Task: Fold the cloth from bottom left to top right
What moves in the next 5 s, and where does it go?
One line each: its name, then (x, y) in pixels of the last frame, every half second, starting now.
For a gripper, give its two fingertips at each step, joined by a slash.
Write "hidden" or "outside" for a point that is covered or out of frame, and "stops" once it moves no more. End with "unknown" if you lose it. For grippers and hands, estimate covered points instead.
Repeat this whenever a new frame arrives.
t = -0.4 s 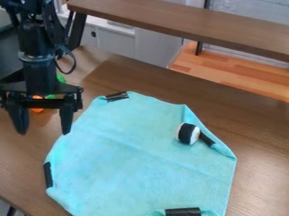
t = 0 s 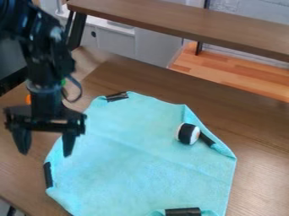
turquoise cloth: (138, 161) (138, 161) (138, 161) (138, 160) (140, 159) (146, 157) (157, 155) (165, 152) (169, 148) (175, 149) (180, 150)
black robot gripper: (24, 154)/(66, 156) (26, 167)/(65, 169) (27, 180)/(64, 182) (34, 179)/(64, 181) (49, 166)/(63, 166) (76, 152)/(84, 150) (113, 136)/(121, 135) (147, 123)/(155, 121) (175, 117)/(182, 115) (197, 117)/(204, 115) (210, 122)/(220, 119)

